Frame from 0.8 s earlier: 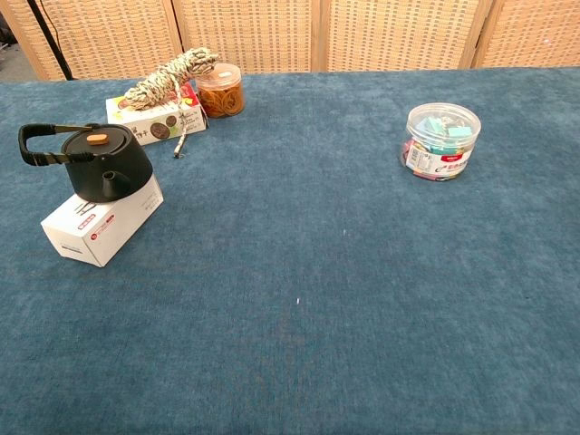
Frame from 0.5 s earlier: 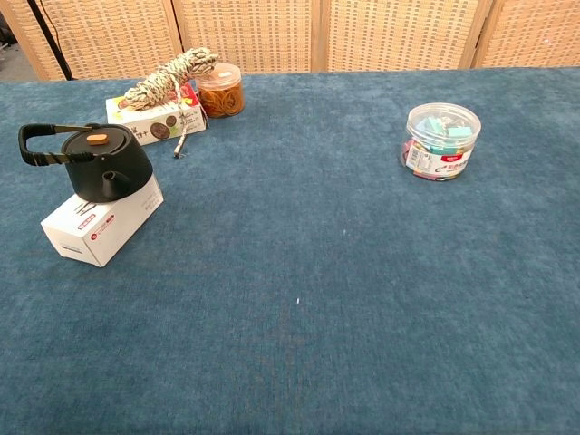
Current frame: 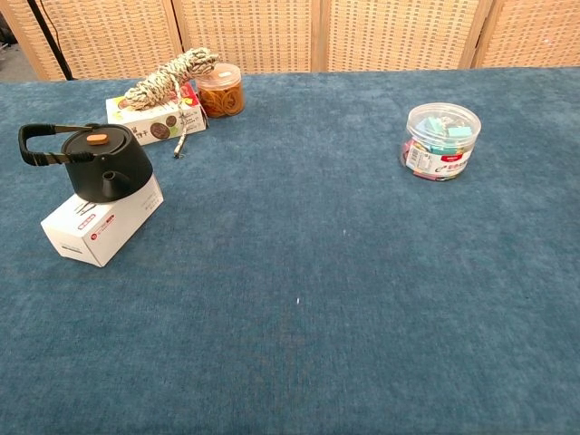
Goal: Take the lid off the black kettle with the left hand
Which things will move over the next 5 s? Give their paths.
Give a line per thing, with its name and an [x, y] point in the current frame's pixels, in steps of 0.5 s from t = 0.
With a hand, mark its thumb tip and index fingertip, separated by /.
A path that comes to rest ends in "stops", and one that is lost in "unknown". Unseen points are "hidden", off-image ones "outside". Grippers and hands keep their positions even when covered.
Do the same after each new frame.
black kettle lid with orange knob: [97, 141] [97, 141] [97, 141] [97, 141] [97, 141] [97, 141] [98, 141] [95, 138] [79, 104] [28, 105] [34, 159]
left five-fingered robot hand: outside [0, 101]/[41, 64] [44, 126]/[76, 93] [79, 139]/[97, 113] [90, 139]/[102, 121] [94, 141]/[101, 129] [97, 145]/[101, 133] [92, 142]/[95, 130] [74, 106]/[76, 92] [22, 106]/[25, 94] [28, 160]/[34, 149]

